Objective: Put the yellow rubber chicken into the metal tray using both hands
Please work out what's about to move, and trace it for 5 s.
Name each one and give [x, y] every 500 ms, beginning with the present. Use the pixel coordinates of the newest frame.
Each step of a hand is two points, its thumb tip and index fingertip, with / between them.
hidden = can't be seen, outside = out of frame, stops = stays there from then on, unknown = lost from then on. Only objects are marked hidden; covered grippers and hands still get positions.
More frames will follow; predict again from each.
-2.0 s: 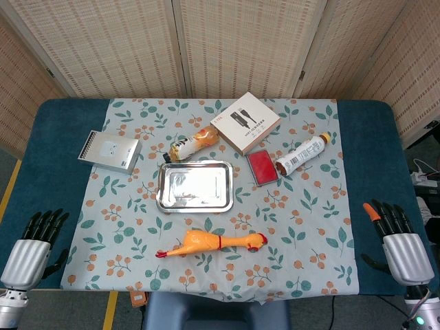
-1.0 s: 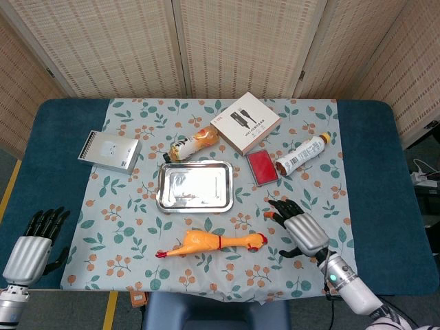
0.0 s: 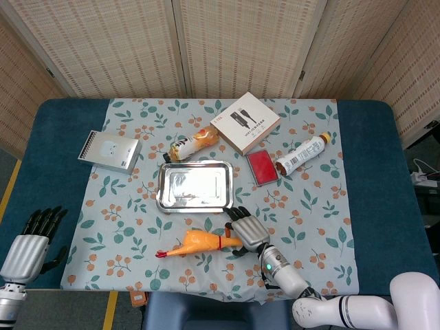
yellow rubber chicken: [210, 243] [211, 244] [208, 241] [201, 237] [189, 237] [176, 237] [170, 234] [171, 234] [175, 239] [178, 243] [180, 245]
left robot hand: [65, 247]/[67, 210] [63, 247]/[65, 210] [67, 248]/[68, 211] [86, 253]/[90, 216] [125, 261]/[134, 222] [149, 258]/[159, 218] [153, 249]/[162, 208] [151, 249]/[161, 221] [153, 254]/[164, 225] [160, 260]/[171, 231] [167, 263]/[177, 231]
right robot hand: [233, 252]/[228, 233] [236, 247]/[232, 236] [231, 242]/[229, 232] [226, 241]/[224, 229] [213, 242]/[213, 230] [201, 242]/[200, 230] [194, 240]/[195, 228] [195, 241]/[195, 230] [199, 244]/[199, 232] [203, 246]/[202, 234] [204, 245]/[203, 234]

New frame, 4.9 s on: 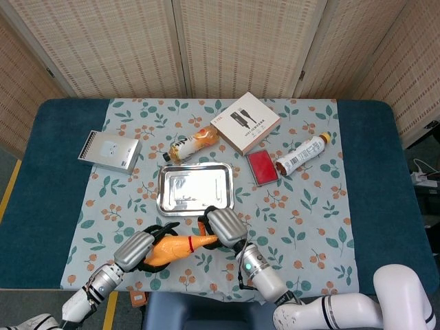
yellow rubber chicken: [179, 246] [180, 242] [181, 235] [182, 233] [184, 235] [191, 228] [201, 213] [196, 199] [200, 190] [203, 191] [203, 192]
left robot hand: [167, 265]/[177, 234] [168, 258]/[176, 218] [164, 249]/[171, 213] [162, 247]/[170, 216] [163, 250]/[172, 222] [162, 248]/[166, 209] [128, 224]/[125, 184] [105, 222]/[99, 182] [103, 222]/[97, 183] [103, 222]/[98, 183] [81, 235]/[76, 197]
right robot hand: [204, 246]/[203, 234] [204, 243]/[203, 231] [204, 240]/[204, 229] [204, 240]/[206, 229] [206, 242]/[207, 230] [212, 235]/[215, 223] [223, 221]/[225, 210] [216, 209]/[219, 198] [215, 202]/[213, 183] [219, 199]/[217, 162] [241, 209]/[234, 167]

